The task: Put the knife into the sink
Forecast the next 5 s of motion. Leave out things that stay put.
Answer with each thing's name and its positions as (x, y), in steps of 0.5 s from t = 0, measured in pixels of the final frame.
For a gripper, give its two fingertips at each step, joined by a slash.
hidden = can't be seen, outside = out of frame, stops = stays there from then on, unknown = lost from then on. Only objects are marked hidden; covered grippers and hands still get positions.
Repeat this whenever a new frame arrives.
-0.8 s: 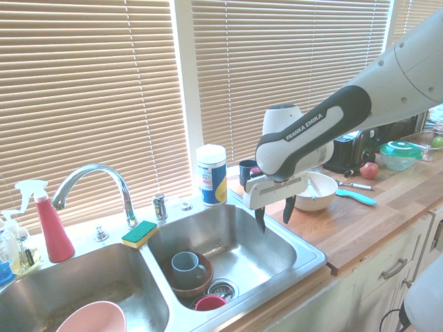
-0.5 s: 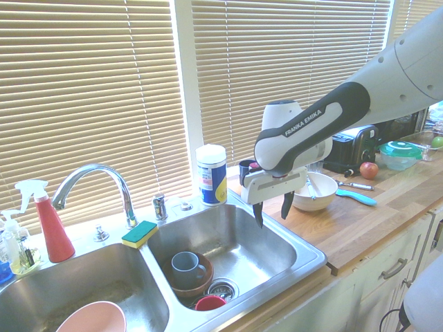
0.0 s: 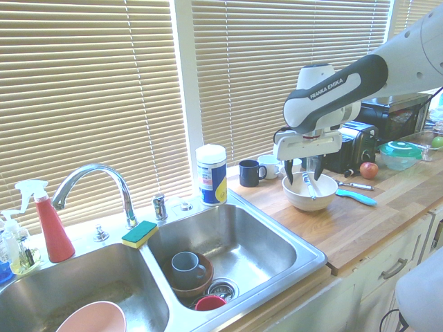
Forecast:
knife with blue-white patterned handle: (309, 186) (309, 186) (311, 186) (312, 187) (311, 186) (305, 177) (275, 176) (239, 198) (231, 241) (226, 260) (221, 276)
robot gripper: (291, 184)/(316, 180) (306, 193)/(330, 190) (309, 193)/(327, 191) (312, 193)/(324, 191) (312, 193)/(320, 192) (307, 183)/(313, 182) (278, 182)/(284, 180) (244, 206)/(250, 204) (233, 248)/(239, 246) (225, 265)/(230, 263) (217, 279)/(223, 277)

